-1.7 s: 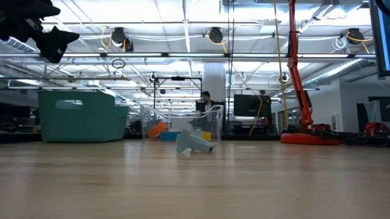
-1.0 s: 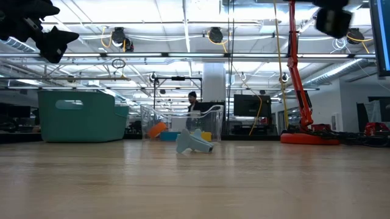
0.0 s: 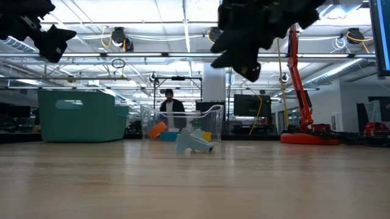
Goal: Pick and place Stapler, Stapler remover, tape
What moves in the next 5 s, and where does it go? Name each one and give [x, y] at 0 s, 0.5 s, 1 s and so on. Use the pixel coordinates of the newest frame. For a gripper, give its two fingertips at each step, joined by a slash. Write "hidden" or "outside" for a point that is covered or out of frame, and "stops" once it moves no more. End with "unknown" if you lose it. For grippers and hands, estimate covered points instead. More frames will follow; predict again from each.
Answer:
robot's left gripper: [74, 34]/[52, 8] [69, 35]/[44, 9] [68, 33]/[40, 9] [67, 35]/[39, 12] [67, 38]/[38, 15] stops
robot's right gripper: [217, 54]/[218, 66] [195, 82]/[199, 93] [198, 107]/[203, 114] [193, 120]/[200, 126] [196, 127]/[203, 132] [193, 123]/[201, 129] [193, 123]/[201, 129] [188, 116]/[203, 131] [187, 116]/[203, 131] [191, 122]/[207, 133] [195, 145]/[210, 152]

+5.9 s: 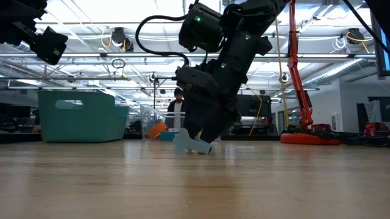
light blue staple remover: [191, 142] [192, 142] [202, 139] [219, 83] hidden hidden hidden hidden hidden hidden hidden
robot's left gripper: [65, 39]/[36, 15] [65, 39]/[36, 15] [65, 39]/[36, 15] [65, 38]/[36, 14] [65, 38]/[36, 13] [71, 40]/[47, 17] [76, 44]/[56, 22] [78, 45]/[60, 24] stops
robot's right gripper: [190, 146]/[205, 149] [203, 157]/[215, 157] [215, 163]/[220, 163] [213, 123]/[214, 123] outside outside outside outside outside outside outside

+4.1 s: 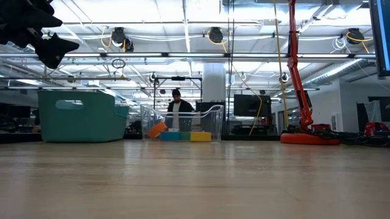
robot's left gripper: [78, 46]/[60, 24] [78, 46]/[60, 24] [78, 46]/[60, 24] [76, 45]/[58, 23] [76, 45]/[58, 22] [77, 42]/[58, 19] [77, 42]/[58, 19] [79, 37]/[61, 14] [82, 38]/[65, 18] [82, 38]/[65, 17] [84, 40]/[70, 21]
robot's right gripper: outside outside outside outside [334, 37]/[335, 38] [264, 23]/[264, 23] [268, 23]/[268, 23] [287, 27]/[287, 27] [294, 41]/[294, 41] [303, 35]/[303, 35] [307, 51]/[307, 51]

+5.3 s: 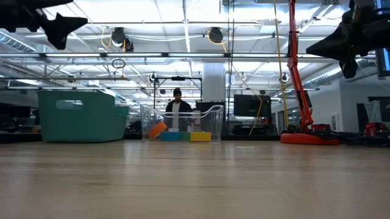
robot's left gripper: [87, 21]/outside [85, 41]/[71, 23] [83, 42]/[67, 24] [81, 39]/[65, 21] [83, 49]/[62, 32] [83, 60]/[61, 45] stops
robot's right gripper: [307, 51]/[307, 51] [305, 63]/[305, 63] [305, 60]/[305, 60] [307, 58]/[307, 58] stops

